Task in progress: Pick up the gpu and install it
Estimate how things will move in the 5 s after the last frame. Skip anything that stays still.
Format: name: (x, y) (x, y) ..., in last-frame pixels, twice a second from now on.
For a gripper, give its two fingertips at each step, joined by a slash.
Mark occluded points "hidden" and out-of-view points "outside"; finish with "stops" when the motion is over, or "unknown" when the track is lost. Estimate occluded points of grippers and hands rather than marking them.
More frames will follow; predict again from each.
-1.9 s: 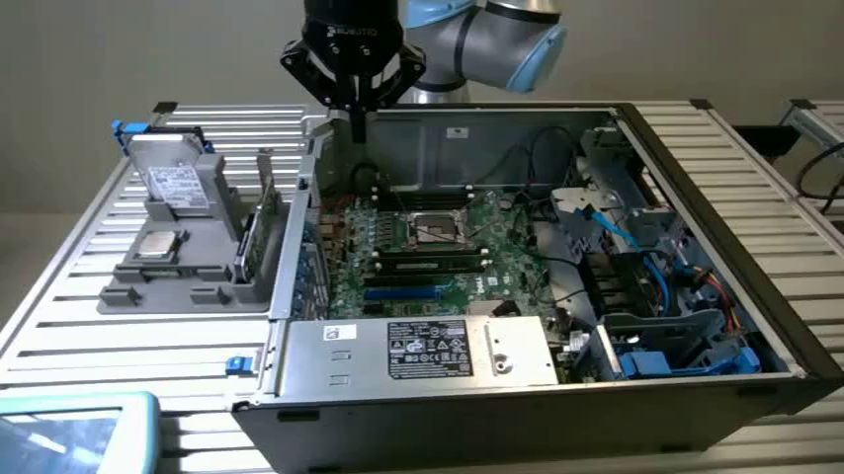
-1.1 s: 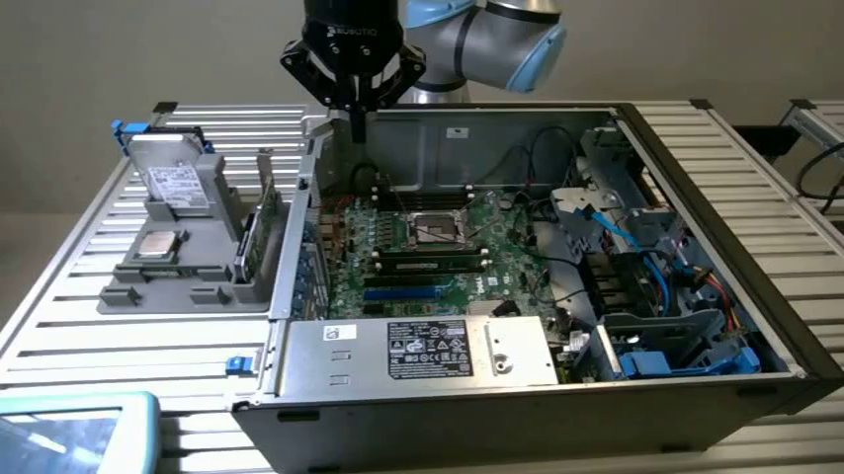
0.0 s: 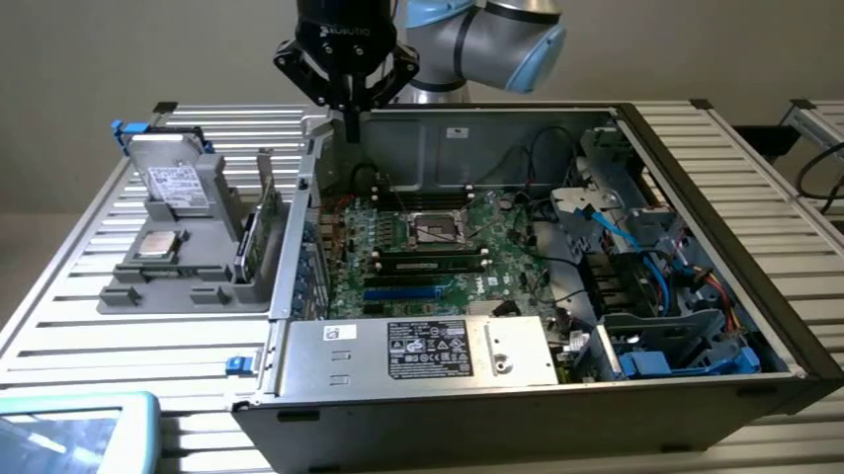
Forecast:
gripper: (355, 137)/(354, 137) (341, 137)/(340, 137) (319, 137)/(318, 137) (296, 138)/(296, 138) (277, 139)/(276, 139) (264, 139)/(264, 139) (255, 138)/(255, 138) (246, 136)/(246, 136) (238, 135)/(237, 135) stops

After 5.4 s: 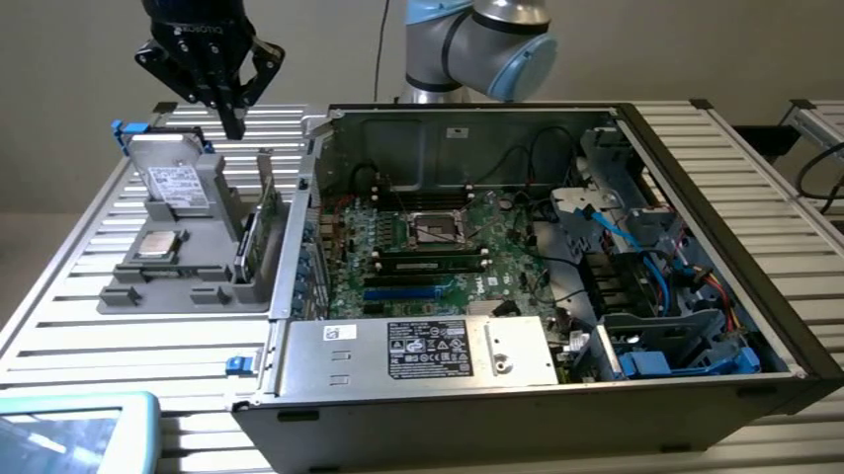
gripper: (237, 134)/(236, 134) (240, 134)/(233, 134) (243, 137)/(217, 136) (233, 144)/(207, 143) (236, 151)/(209, 150) (241, 158)/(208, 156) (241, 165)/(209, 163) (242, 172)/(210, 170) (243, 180)/(212, 178) (246, 185)/(215, 184) (247, 190)/(217, 189)

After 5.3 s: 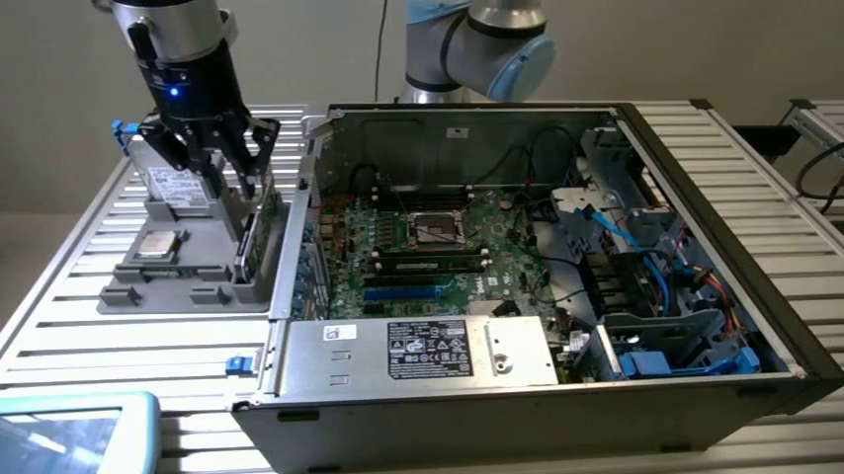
gripper: (249, 194)/(218, 192) (250, 200)/(220, 198) (251, 205)/(222, 204) (251, 211)/(222, 209) (253, 214)/(224, 213) (256, 218)/(227, 217) (258, 222)/(230, 221) (259, 225)/(231, 224) stops

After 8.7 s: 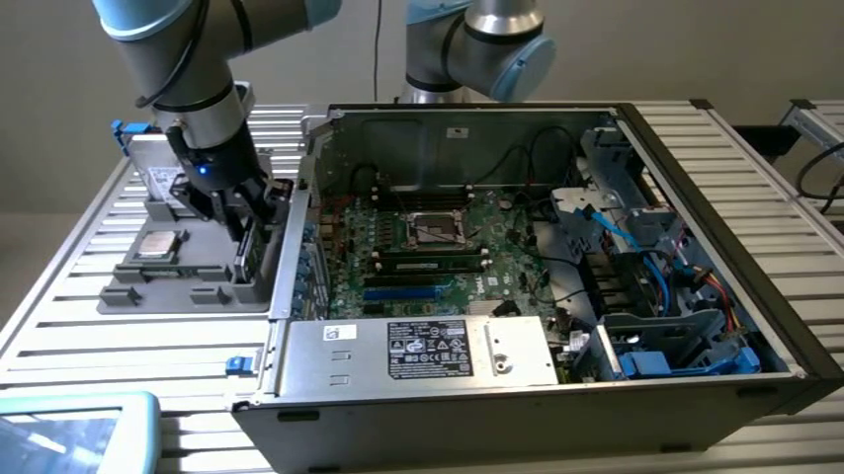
graphics card: (260, 232) (259, 232) (258, 232) (257, 233) (256, 233) (253, 231) (249, 224) (244, 215) (239, 204) (235, 192) (231, 178)
gripper: (266, 237)/(239, 236) (266, 238)/(239, 236) (266, 238)/(239, 236) (266, 238)/(241, 237) (260, 238)/(246, 238) (259, 238)/(245, 238) (255, 229)/(241, 228) (251, 217)/(236, 216) (246, 203)/(231, 202) (241, 189)/(226, 188) (236, 173)/(220, 172)

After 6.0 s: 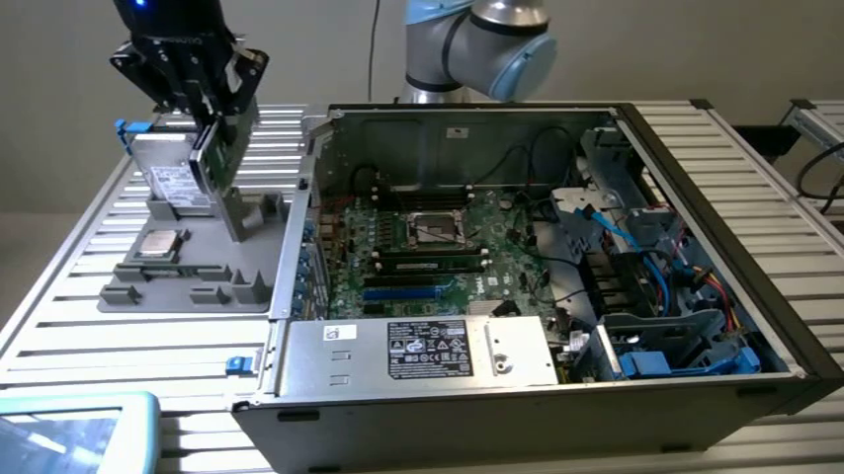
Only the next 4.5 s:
graphics card: (224, 150) (232, 131) (240, 117) (249, 107) (264, 107) (280, 108) (300, 111) (320, 113) (340, 116) (360, 118)
gripper: (229, 139)/(212, 138) (235, 122)/(218, 120) (246, 105)/(228, 103) (256, 94)/(237, 93) (270, 95)/(251, 93) (287, 96)/(267, 94) (306, 98)/(286, 96) (326, 100)/(307, 98) (347, 101)/(328, 99) (369, 103)/(350, 101)

